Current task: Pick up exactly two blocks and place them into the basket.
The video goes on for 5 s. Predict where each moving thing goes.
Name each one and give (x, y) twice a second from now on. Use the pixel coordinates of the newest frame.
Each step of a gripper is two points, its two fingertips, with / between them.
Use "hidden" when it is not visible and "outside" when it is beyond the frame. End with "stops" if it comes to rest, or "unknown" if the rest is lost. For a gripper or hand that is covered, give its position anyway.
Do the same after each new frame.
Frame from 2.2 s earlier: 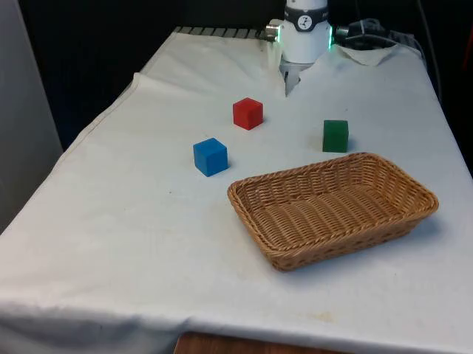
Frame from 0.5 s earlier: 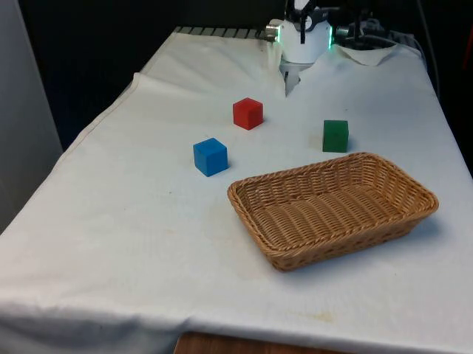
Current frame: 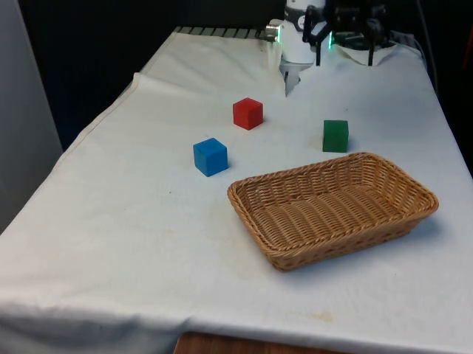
green cube: (336, 136) (336, 136) (336, 136) (336, 136) (336, 136) (330, 136) (329, 135) (331, 120) (331, 105) (334, 100) (338, 99)
black two-finger gripper: (318, 65)/(370, 65) (322, 87)/(372, 87) (309, 108)/(356, 108) (307, 121)/(354, 122) (306, 134)/(352, 136) (312, 144)/(344, 145) (315, 142)/(343, 144) (315, 130)/(346, 131) (314, 117)/(348, 117) (316, 114)/(351, 113) (319, 114)/(356, 112)

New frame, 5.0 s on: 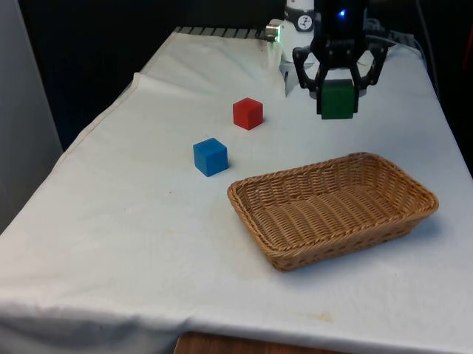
green cube: (338, 99) (346, 133) (354, 167) (358, 190) (355, 195) (352, 201) stops
black two-finger gripper: (319, 114)/(356, 112) (327, 146)/(363, 146) (335, 179)/(371, 180) (338, 192)/(378, 193) (334, 176)/(384, 177) (331, 160)/(389, 161) (325, 145)/(387, 145) (317, 131)/(380, 129) (302, 123)/(364, 119) (277, 123)/(337, 119) (255, 120)/(312, 119)

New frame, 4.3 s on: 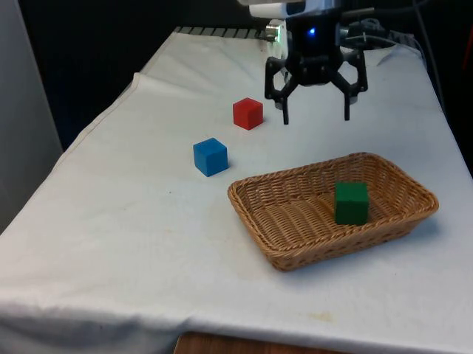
black two-finger gripper: (286, 124)/(347, 119) (264, 121)/(322, 119) (241, 118)/(297, 119) (215, 120)/(269, 124) (193, 125)/(244, 130) (180, 128)/(229, 134) (175, 131)/(224, 137) (176, 133)/(224, 140) (178, 134)/(225, 143) (180, 135)/(224, 146) (184, 135)/(225, 149)

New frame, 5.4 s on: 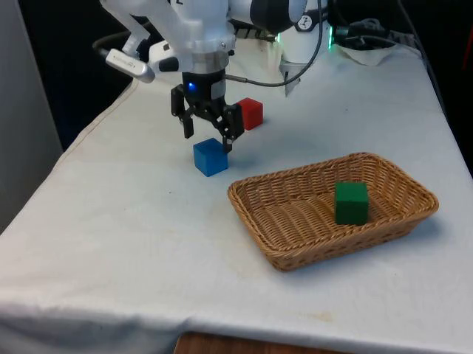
blue cube: (211, 157) (211, 157) (211, 159) (218, 142) (234, 125) (243, 119) (257, 121) (278, 140) (289, 174) (293, 197) (293, 202)
black two-finger gripper: (188, 137)/(227, 152) (198, 146)/(226, 162) (202, 149)/(223, 164) (208, 131)/(231, 146) (224, 115)/(248, 131) (232, 109)/(258, 126) (246, 111)/(273, 129) (267, 129)/(295, 149) (277, 162)/(306, 182) (283, 180)/(315, 201) (284, 175)/(328, 197)

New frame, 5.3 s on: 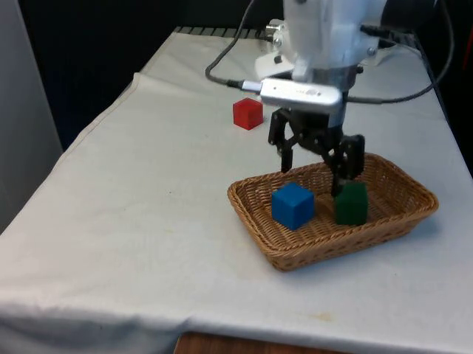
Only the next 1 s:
black two-finger gripper: (285, 172)/(336, 195) (300, 152)/(355, 175) (310, 144)/(367, 165)

